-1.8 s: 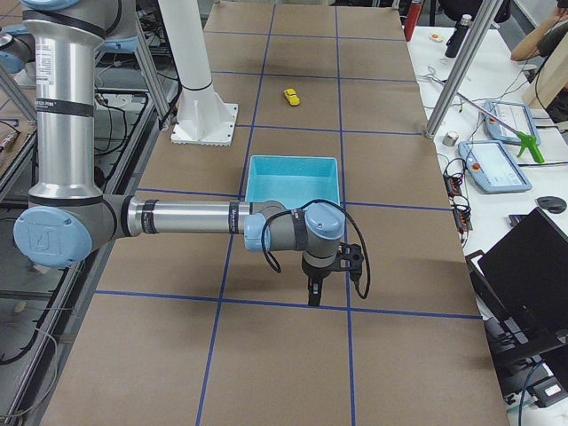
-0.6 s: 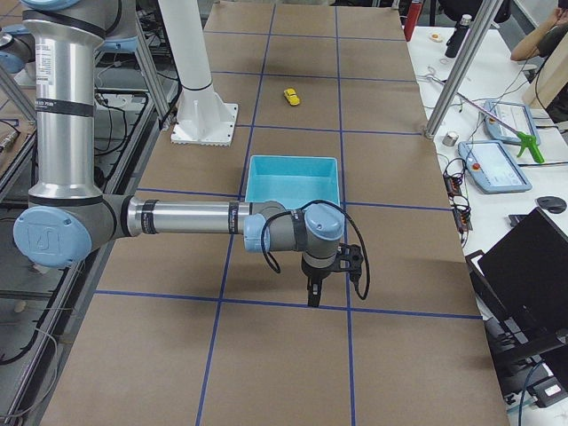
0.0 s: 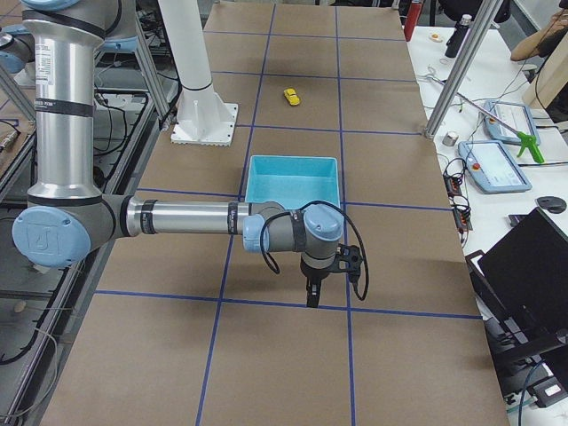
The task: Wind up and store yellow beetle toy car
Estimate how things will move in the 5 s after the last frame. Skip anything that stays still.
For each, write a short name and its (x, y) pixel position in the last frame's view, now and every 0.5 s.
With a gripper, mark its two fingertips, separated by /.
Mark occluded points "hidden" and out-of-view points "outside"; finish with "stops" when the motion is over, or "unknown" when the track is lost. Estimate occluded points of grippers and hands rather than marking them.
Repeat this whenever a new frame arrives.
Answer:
robot's left gripper: outside/(317, 4) (323, 24)/(312, 28) (314, 57)/(298, 59) (311, 76)/(294, 78) (312, 83)/(295, 86) (306, 89)/(288, 92) (300, 96)/(283, 99) (300, 97)/(283, 101) (300, 98)/(283, 101) (298, 98)/(285, 101) (299, 96)/(290, 98)

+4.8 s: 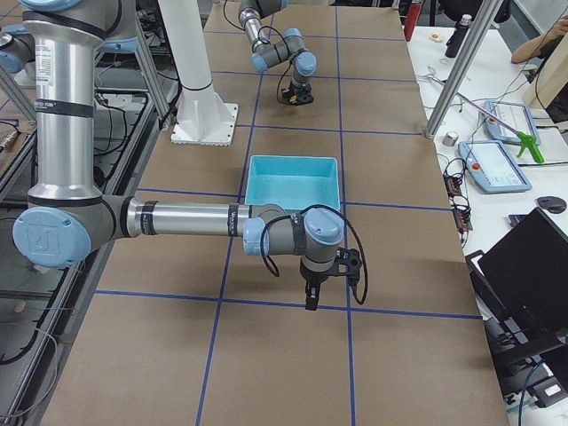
yellow beetle toy car: (294, 96) (301, 86) (308, 78) (315, 75) (319, 75) (319, 75) (318, 75) (317, 73) (316, 70) (315, 67) (315, 64)
robot's left gripper: (297, 98)/(288, 100) (303, 91)/(294, 92) (315, 78)/(306, 78) (323, 77)/(314, 76) (325, 78)/(316, 78) (323, 79)/(314, 79) (323, 79)/(313, 79) (321, 77)/(312, 77) (320, 75)/(311, 74) (319, 70)/(310, 70) (318, 68)/(309, 68)

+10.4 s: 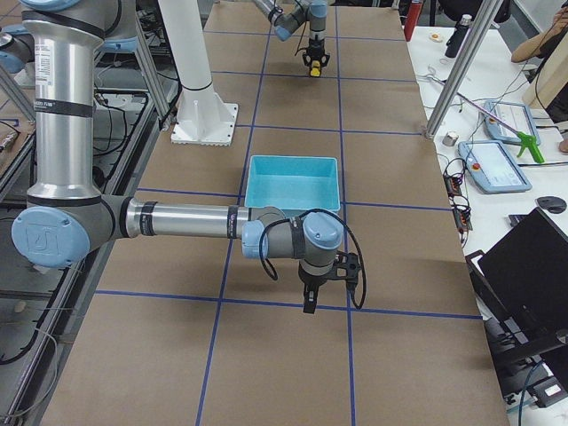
yellow beetle toy car: (315, 69) (315, 68) (314, 66) (311, 76) (307, 91) (296, 126) (286, 158) stops
robot's left gripper: (319, 73)/(311, 73) (319, 72)/(310, 72) (319, 70)/(310, 70) (322, 68)/(308, 67) (328, 60)/(312, 60) (334, 45)/(319, 47) (336, 30)/(324, 35) (337, 14)/(328, 21) outside/(325, 1) outside outside
robot's right gripper: (310, 278)/(308, 308) (310, 279)/(308, 308) (310, 279)/(308, 309) (310, 280)/(308, 309) (310, 279)/(308, 309) (311, 278)/(308, 308) (326, 263)/(326, 293) (331, 221)/(335, 248) (325, 156)/(333, 179) (303, 107)/(317, 122) (287, 118)/(309, 121)

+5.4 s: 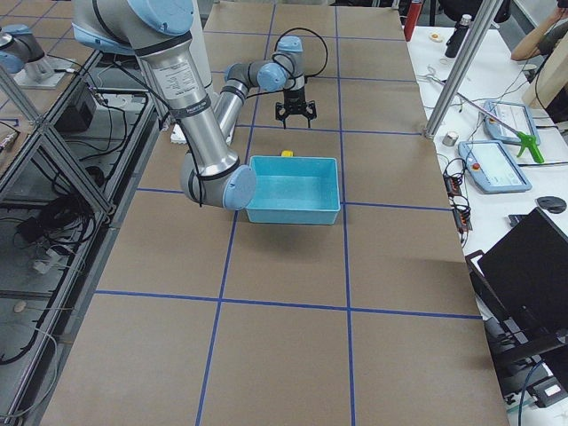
yellow beetle toy car: (286, 158) (286, 158) (286, 158) (286, 158) (286, 158) (286, 158) (288, 149) (291, 139) (291, 138) (288, 149) (287, 161)
robot's right gripper: (287, 132)/(309, 130) (285, 139)/(305, 137) (282, 143)/(303, 143) (279, 151)/(300, 152) (278, 154)/(298, 155) (274, 157)/(295, 158) (276, 159)/(294, 161) (283, 155)/(293, 156) (291, 127)/(301, 129) (286, 142)/(298, 143) (281, 169)/(293, 170)

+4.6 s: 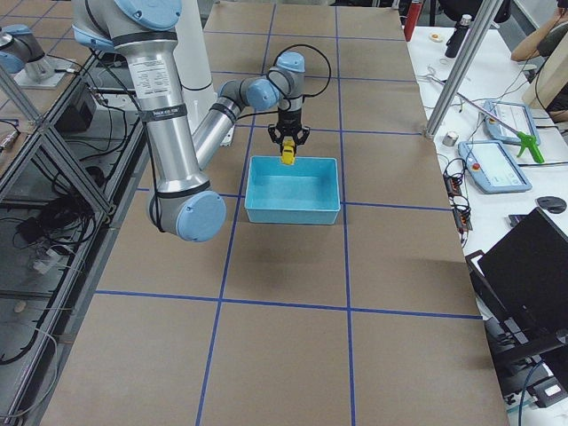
yellow beetle toy car: (288, 153) (286, 165) (285, 178) (284, 190) (284, 192) (285, 193) (285, 193) hidden hidden hidden (285, 193)
robot's right gripper: (283, 151)/(295, 152) (283, 175)/(294, 176) (281, 189)/(292, 189) (278, 190)/(290, 191) (273, 180)/(296, 182) (292, 165)/(317, 172) (318, 179)/(336, 199) (321, 232)/(325, 262) (320, 261)/(323, 292) (322, 265)/(326, 297) (322, 265)/(326, 297)

